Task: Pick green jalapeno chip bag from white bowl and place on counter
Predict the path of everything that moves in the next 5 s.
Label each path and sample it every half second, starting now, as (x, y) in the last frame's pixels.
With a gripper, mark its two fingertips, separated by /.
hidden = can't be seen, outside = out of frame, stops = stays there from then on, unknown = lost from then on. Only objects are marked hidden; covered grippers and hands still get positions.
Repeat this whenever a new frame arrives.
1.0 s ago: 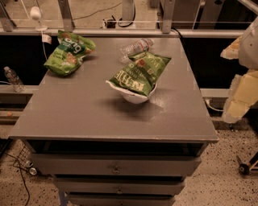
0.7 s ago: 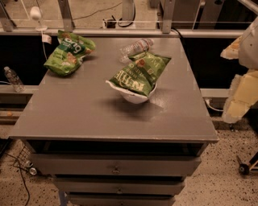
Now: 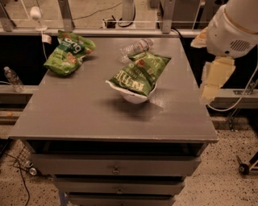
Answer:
dark green Kettle jalapeno chip bag: (139, 74) (139, 74) (139, 74) (139, 74) (139, 74) (139, 74) (139, 74) (140, 71) (141, 60) (134, 57) (116, 52)
robot gripper: (192, 45)/(205, 102) (171, 44)/(189, 97) (150, 43)/(173, 92) (136, 42)/(162, 89) (135, 42)/(161, 89) (135, 46)/(157, 87) (137, 59)/(150, 80) (138, 59)/(145, 67) (139, 47)/(144, 51) (132, 43)/(137, 48) (114, 38)/(120, 43)

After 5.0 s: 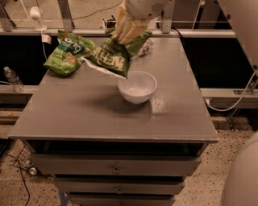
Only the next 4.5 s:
dark green Kettle jalapeno chip bag: (116, 52) (97, 60) (85, 72) (80, 83) (74, 93) (72, 94) (72, 94) (77, 103) stops
robot gripper: (114, 38)/(120, 43) (95, 45)/(101, 50) (81, 60)/(87, 64) (74, 71)/(81, 74) (67, 82)/(74, 85) (66, 82)/(72, 86) (65, 82)/(72, 86) (60, 69)/(90, 97) (69, 59)/(111, 100) (108, 60)/(146, 110)

